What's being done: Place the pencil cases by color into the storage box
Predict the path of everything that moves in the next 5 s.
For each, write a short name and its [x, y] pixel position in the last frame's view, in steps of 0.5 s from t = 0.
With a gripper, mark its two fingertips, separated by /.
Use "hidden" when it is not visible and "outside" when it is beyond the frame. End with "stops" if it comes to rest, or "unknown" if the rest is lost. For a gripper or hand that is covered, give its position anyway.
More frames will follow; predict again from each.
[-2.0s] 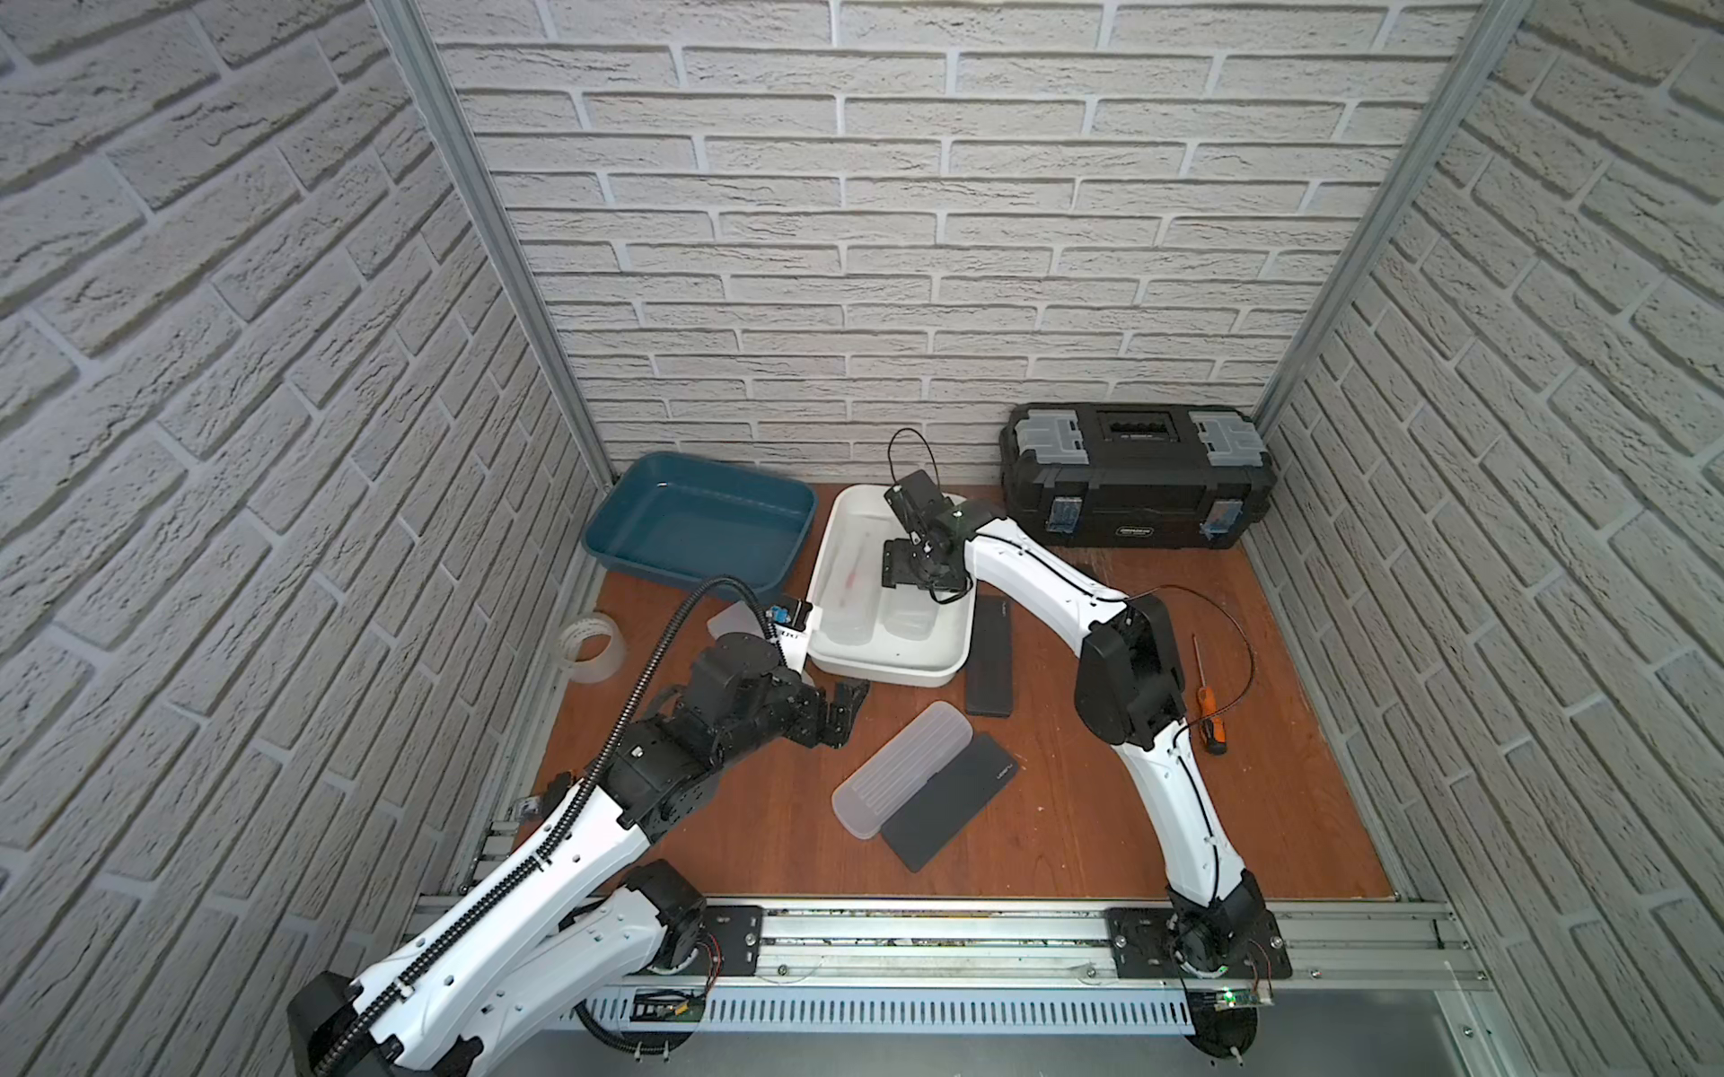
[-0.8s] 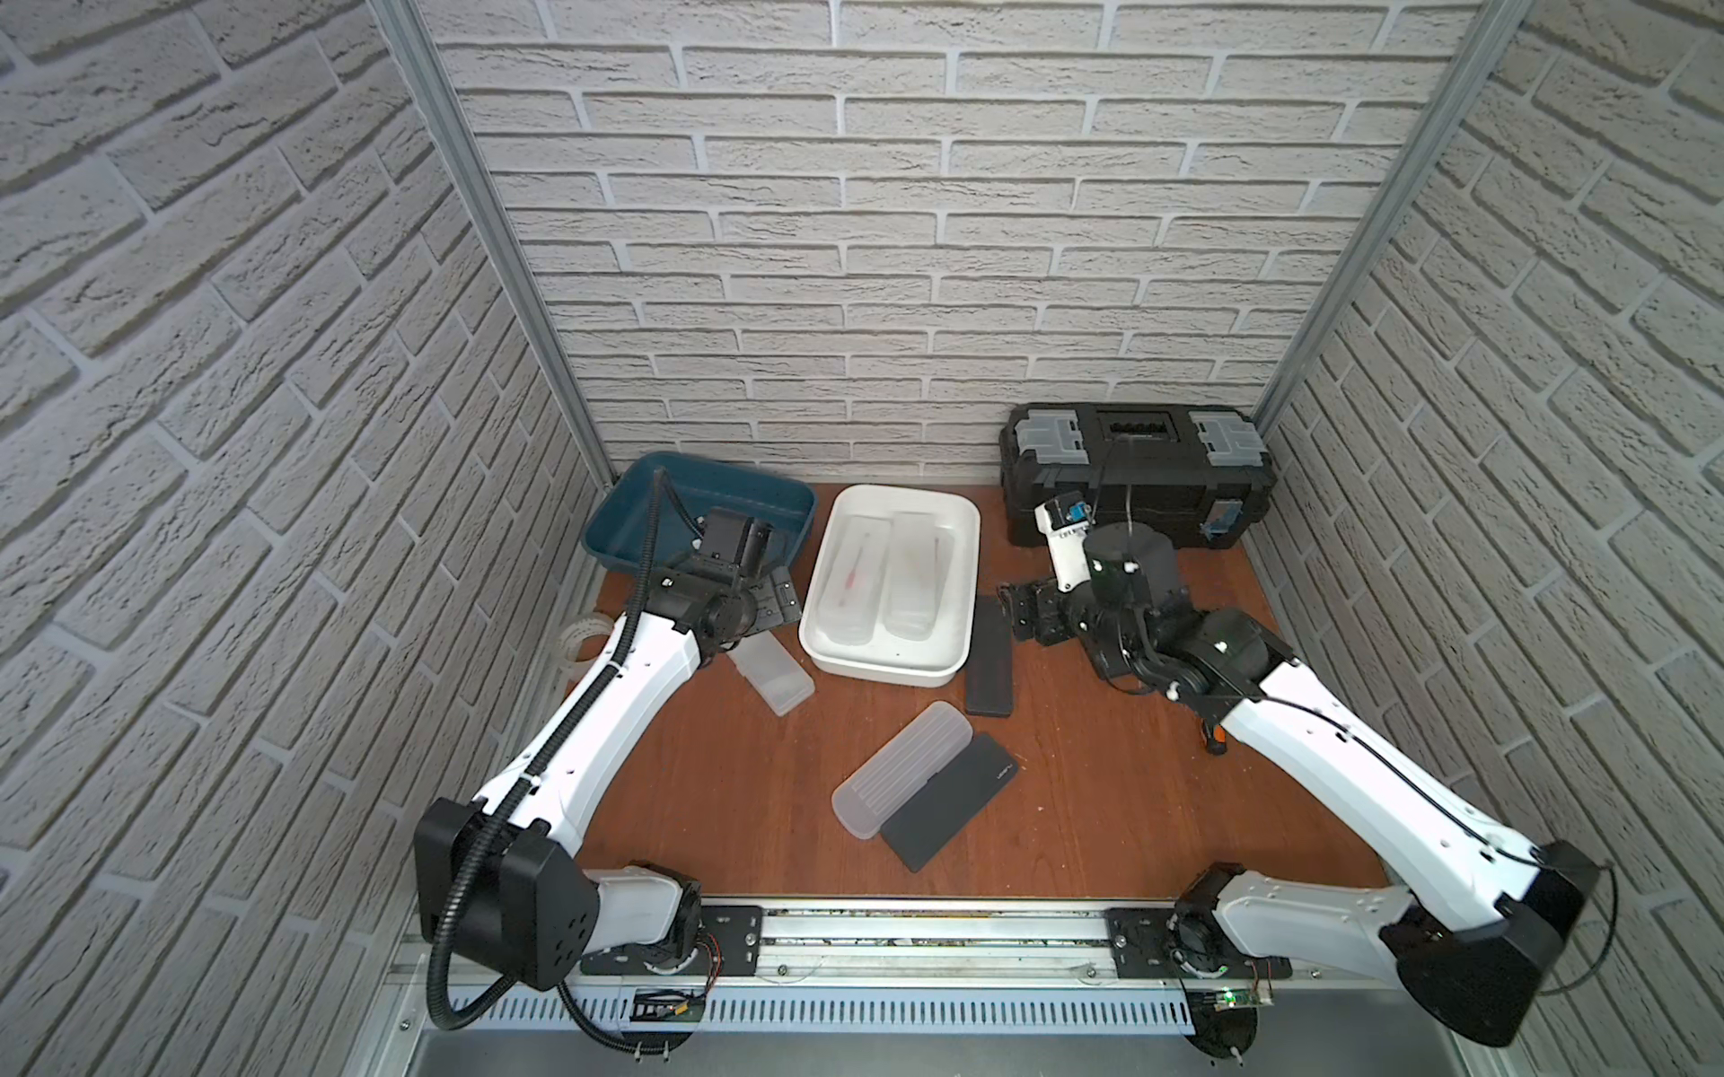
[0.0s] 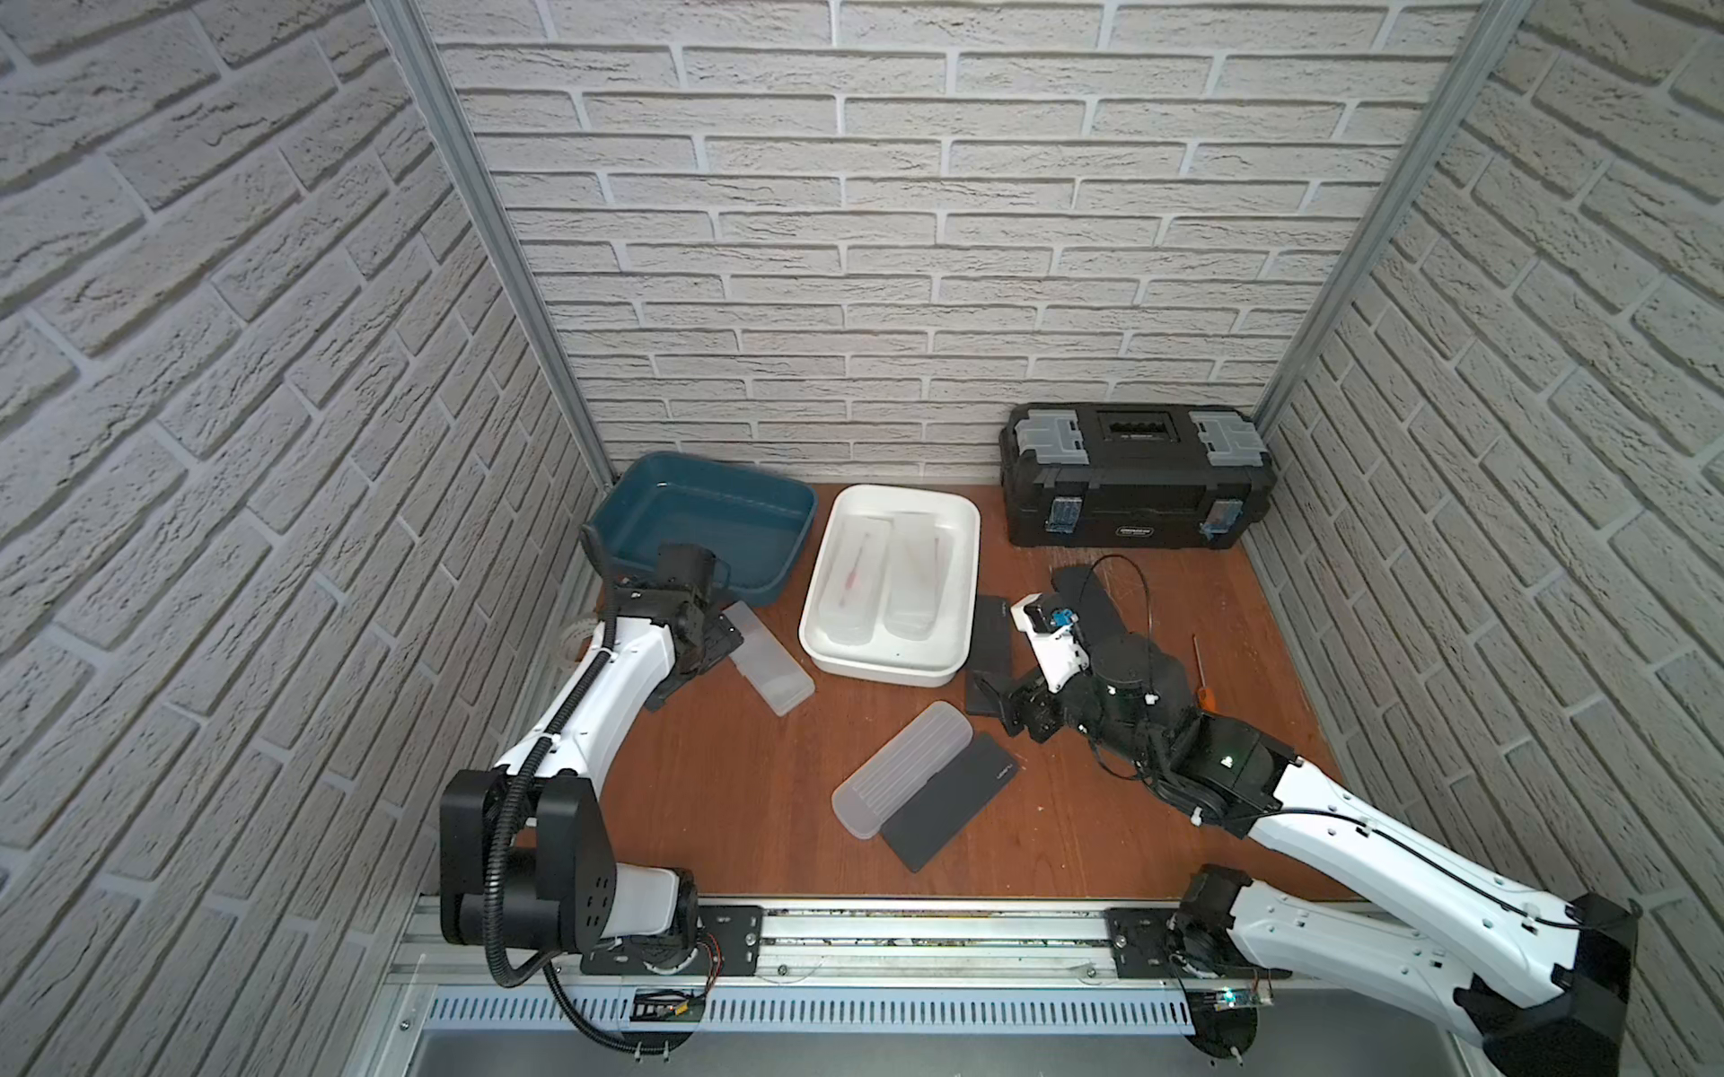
rectangular translucent pencil case: [762, 657] [762, 657] [762, 657] [762, 657] [759, 659] [756, 663] [755, 667] [754, 672] [756, 684] [767, 652] [805, 598]
robot's left gripper: [659, 689]/[716, 645] [648, 678]/[706, 638] [728, 672]/[783, 636] [734, 679]/[788, 643] [731, 686]/[784, 651] [731, 685]/[780, 653] [733, 690]/[780, 663] [741, 700]/[782, 679] [738, 719]/[783, 702] [738, 685]/[787, 673] [780, 620]/[827, 617]
robot's right gripper: [974, 676]/[1022, 639] [966, 686]/[1012, 647] [959, 690]/[1003, 651] [946, 709]/[987, 663] [939, 722]/[977, 672] [933, 736]/[970, 682] stops

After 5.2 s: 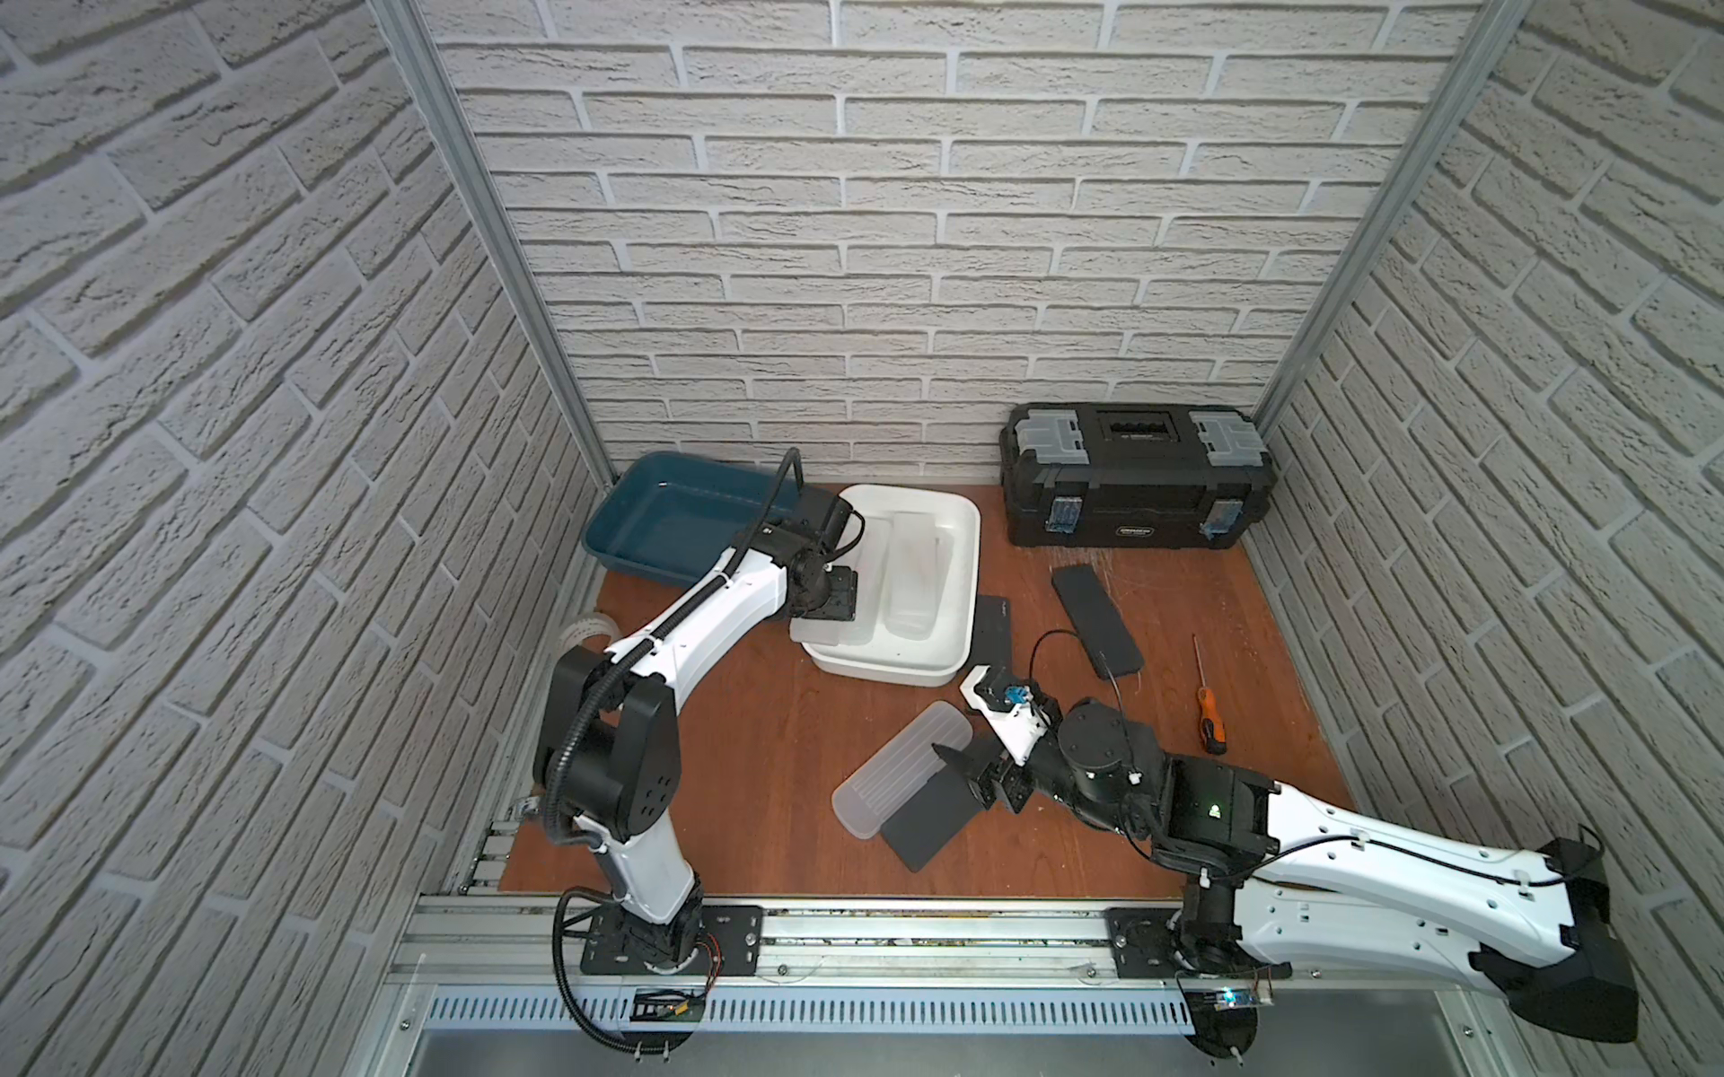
robot's left gripper: [801, 603]/[847, 605] [834, 582]/[876, 587] [833, 580]/[874, 583] [825, 576]/[878, 581] [799, 531]/[863, 541] [794, 629]/[859, 650] [839, 709]/[894, 749] [857, 728]/[907, 771] [861, 737]/[911, 780] stops
robot's right gripper: [934, 747]/[974, 693] [943, 750]/[984, 696] [943, 752]/[983, 698] [938, 756]/[978, 702] [941, 745]/[987, 696] [970, 682]/[1020, 661] [984, 666]/[1032, 655] [986, 675]/[1032, 666] stops

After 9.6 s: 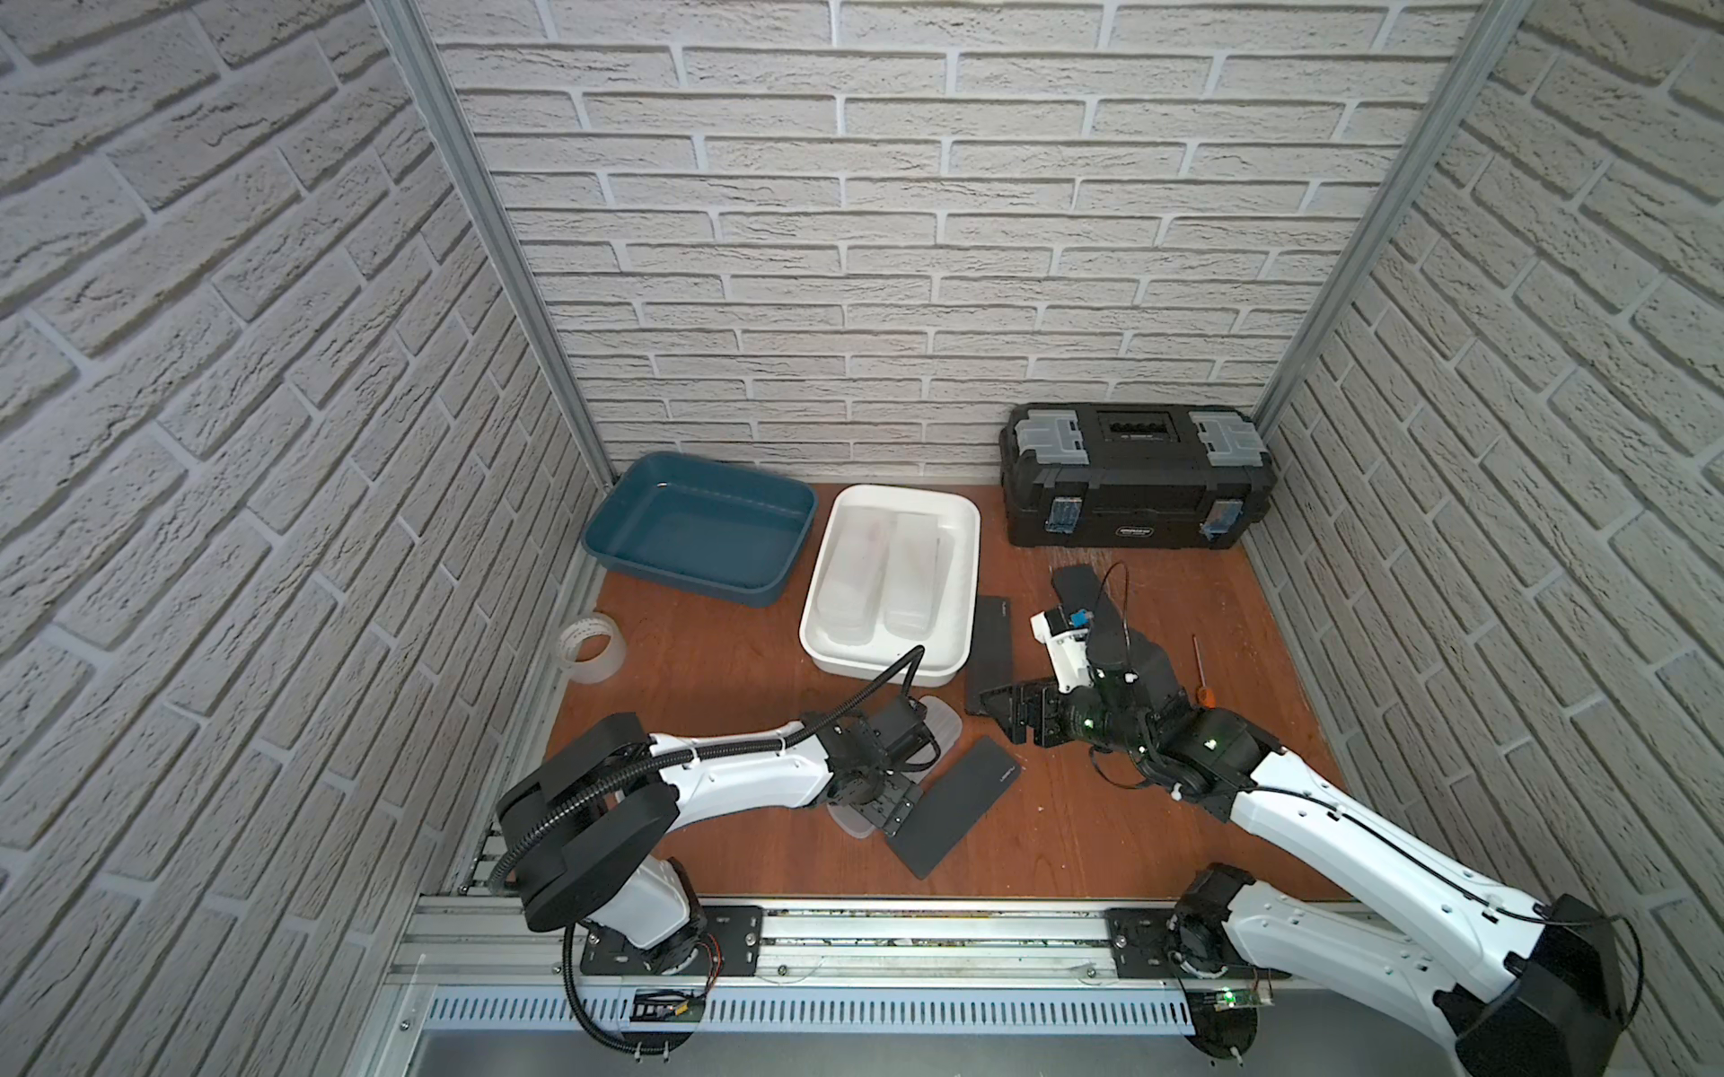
rounded translucent pencil case: [894, 767] [889, 765] [884, 762] [894, 739] [893, 692] [867, 595] [880, 587] [892, 578] [902, 574] stops
robot's left gripper: [855, 769]/[902, 807] [855, 772]/[897, 806] [845, 763]/[888, 798] [847, 750]/[892, 785] [863, 703]/[911, 734] [845, 619]/[895, 632] [844, 574]/[893, 578] [865, 571]/[912, 571] [889, 578]/[936, 578] stops
robot's right gripper: [981, 698]/[1026, 689] [982, 701]/[1027, 692] [987, 696]/[1031, 687] [988, 695]/[1034, 686] [998, 693]/[1045, 683] [1009, 694]/[1056, 682] [1009, 701]/[1057, 688] [1012, 706]/[1059, 692] stops

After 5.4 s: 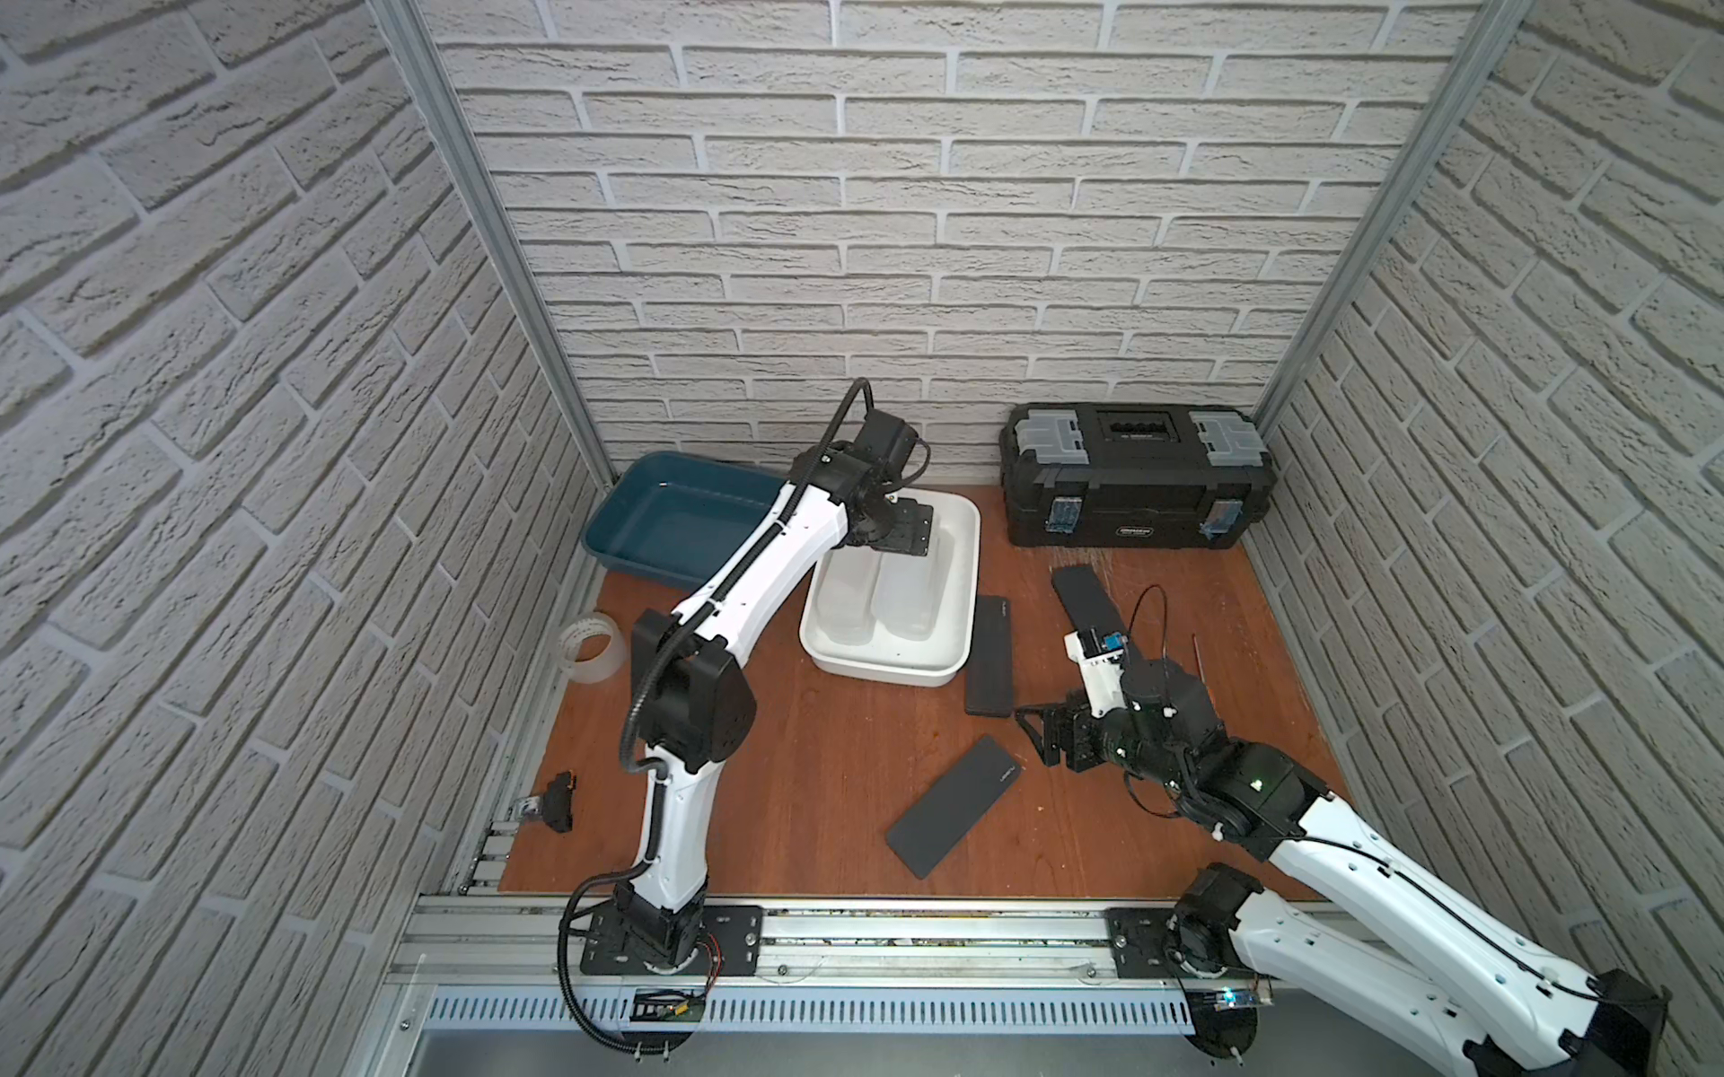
black pencil case: [951, 805] [951, 805] [951, 805] [951, 805] [951, 805] [951, 805] [951, 805] [927, 795] [908, 788] stops
robot's left gripper: [862, 534]/[923, 541] [833, 586]/[897, 610] [862, 677]/[916, 723] [919, 730]/[966, 786] [942, 751]/[989, 809] [950, 763]/[998, 819] [949, 770]/[993, 816] [914, 747]/[956, 783] [891, 734]/[943, 777] [893, 758]/[950, 801] [871, 770]/[932, 809]
robot's right gripper: [1017, 713]/[1066, 698] [1016, 665]/[1072, 662] [1052, 633]/[1109, 651] [1051, 618]/[1103, 640] [1050, 617]/[1102, 637] [1051, 622]/[1103, 643] [1068, 610]/[1121, 628] [1070, 612]/[1123, 630] [1070, 614]/[1123, 632] [1062, 619]/[1114, 637] [1057, 620]/[1109, 637]

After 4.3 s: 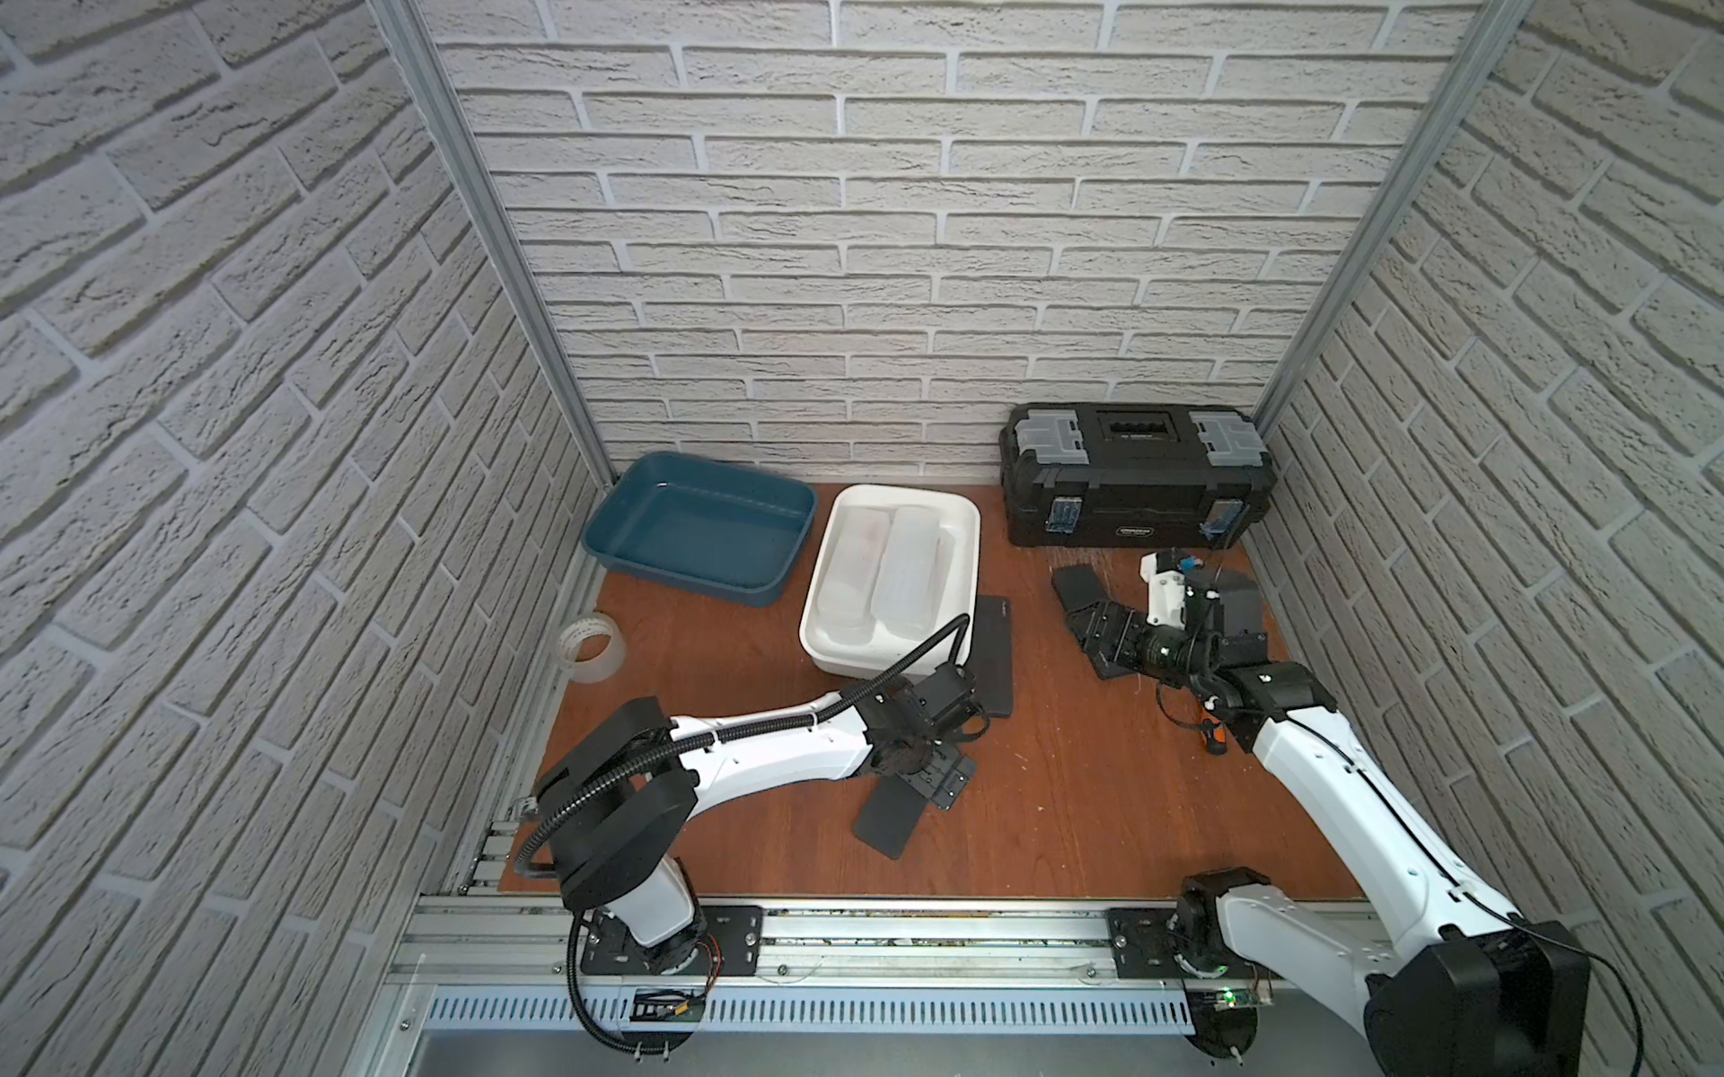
black pencil case: [905, 786] [905, 786] [905, 786] [905, 789] [913, 794] [911, 738] [835, 621] [769, 586] [773, 656] [781, 692] [781, 692]
robot's left gripper: [900, 736]/[956, 779] [872, 766]/[932, 805] [870, 783]/[931, 822] [867, 800]/[922, 835] [874, 810]/[917, 841] [877, 775]/[922, 809] [796, 638]/[848, 653] [728, 571]/[775, 573] [735, 582]/[790, 585] [733, 662]/[801, 660] [746, 709]/[812, 698]

